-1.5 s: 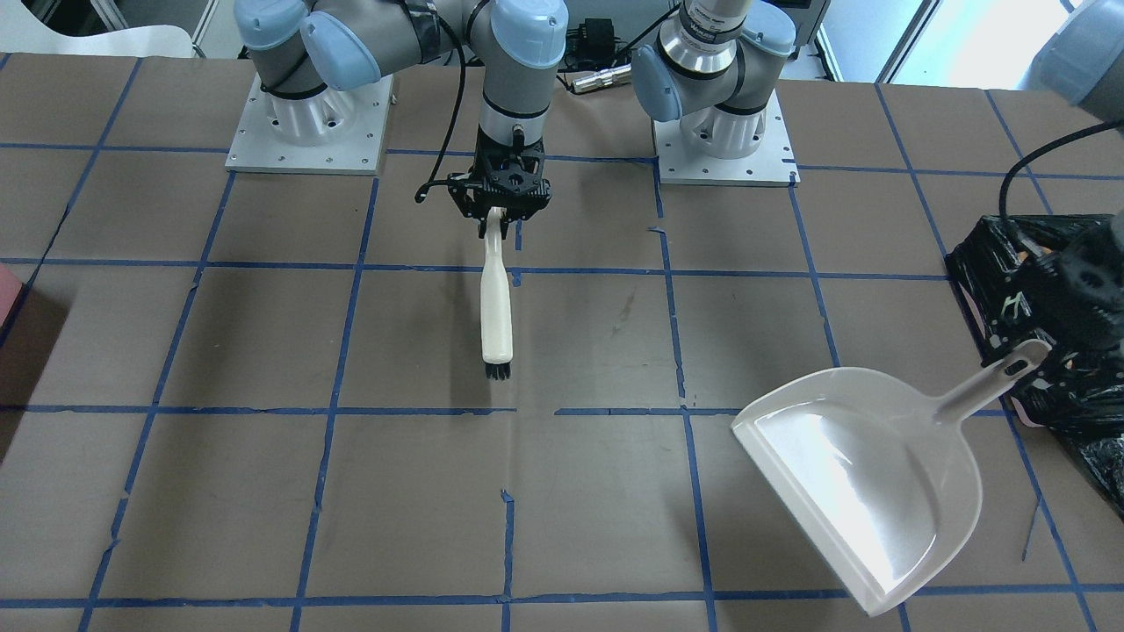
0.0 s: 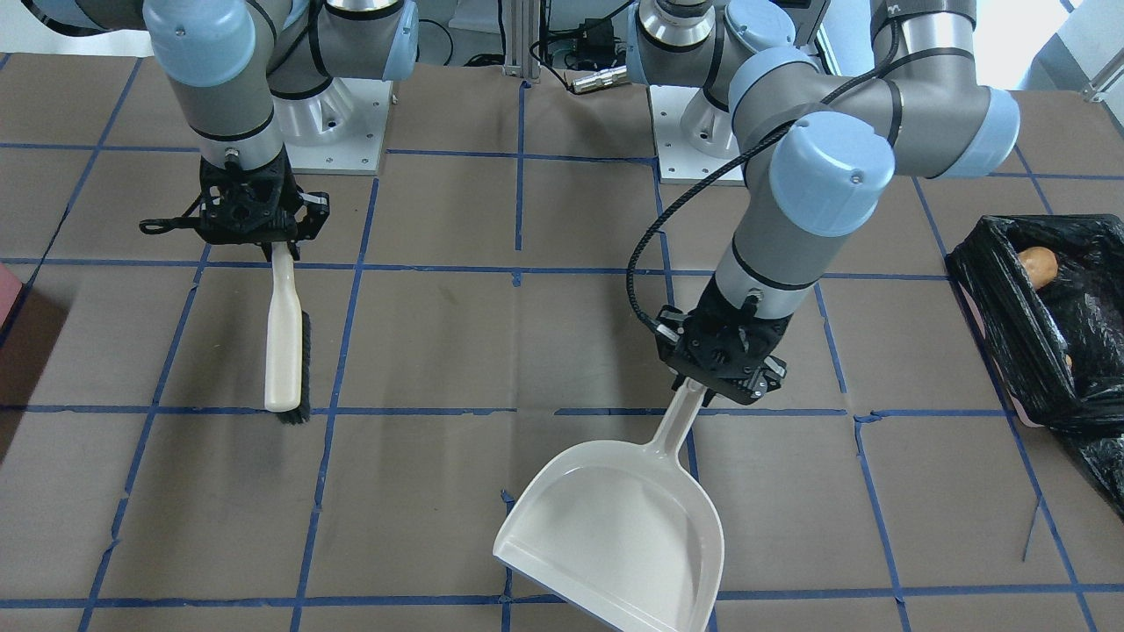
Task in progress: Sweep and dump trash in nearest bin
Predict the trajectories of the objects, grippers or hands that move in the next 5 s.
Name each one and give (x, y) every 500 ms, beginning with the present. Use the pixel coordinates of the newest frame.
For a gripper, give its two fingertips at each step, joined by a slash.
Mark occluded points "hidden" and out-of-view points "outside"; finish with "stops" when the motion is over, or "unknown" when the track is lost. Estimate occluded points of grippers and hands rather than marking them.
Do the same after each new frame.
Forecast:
white hand brush with black bristles: (284, 327) (276, 327) (267, 328) (269, 327) (274, 326) (278, 322) (286, 316) (357, 285) (428, 255) (484, 233) (495, 237)
white plastic dustpan: (618, 516) (568, 516) (517, 516) (507, 512) (498, 506) (486, 502) stops
robot's left gripper: (702, 400)/(677, 387) (597, 407)/(572, 399) (546, 395)/(522, 390) (543, 395)/(519, 393) (522, 383)/(498, 379) (542, 389)/(490, 381) (643, 392)/(568, 383) (730, 309)/(650, 300) (794, 254)/(708, 249) (804, 247)/(718, 244) (803, 246)/(717, 242)
robot's right gripper: (296, 258)/(275, 259) (275, 260)/(253, 261) (274, 260)/(251, 261) (276, 257)/(254, 259) (281, 256)/(259, 258) (285, 255)/(263, 257) (297, 248)/(275, 249) (364, 224)/(344, 224) (455, 189)/(436, 189) (493, 176)/(476, 176) (500, 180)/(483, 181)

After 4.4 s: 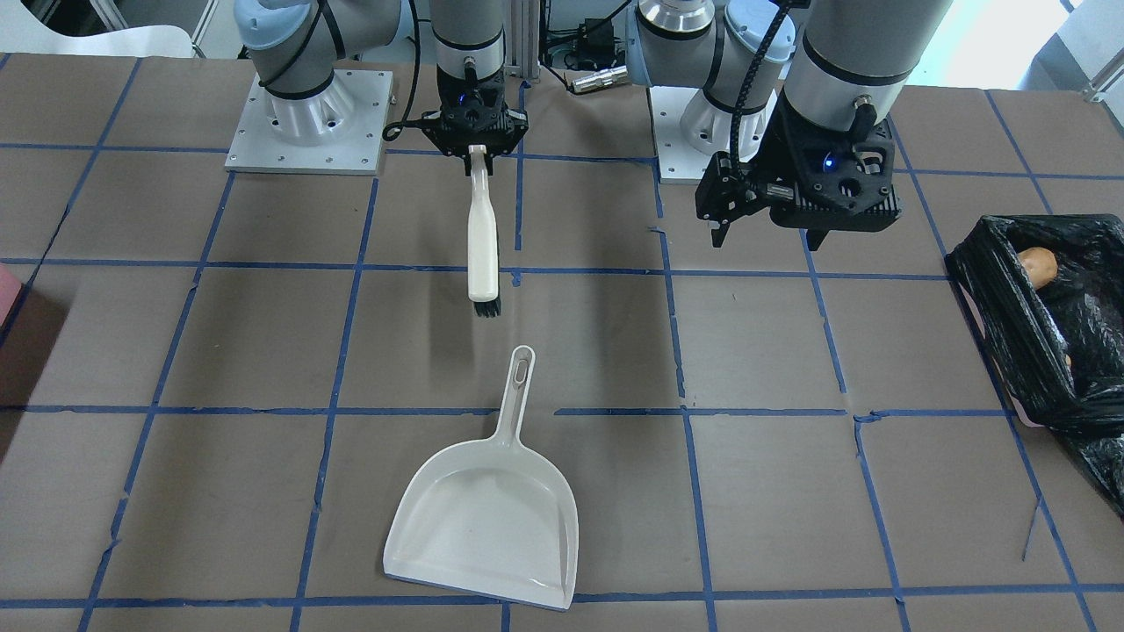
white hand brush with black bristles: (481, 232) (493, 235) (502, 244) (511, 253) (509, 254) (506, 254) (502, 251) stops
robot's left gripper: (804, 246)/(718, 242) (802, 247)/(717, 243) (803, 240)/(716, 236) (800, 239)/(715, 235) (805, 234)/(718, 231) (801, 231)/(714, 228) (806, 217)/(720, 214) stops
robot's right gripper: (488, 175)/(470, 175) (499, 179)/(482, 179) (506, 193)/(490, 194) (514, 198)/(498, 199) (511, 200)/(495, 200) (513, 200)/(496, 200) (521, 199)/(486, 199) (528, 207)/(483, 209) (506, 235)/(446, 235) (451, 251)/(377, 247) (382, 252)/(300, 246)

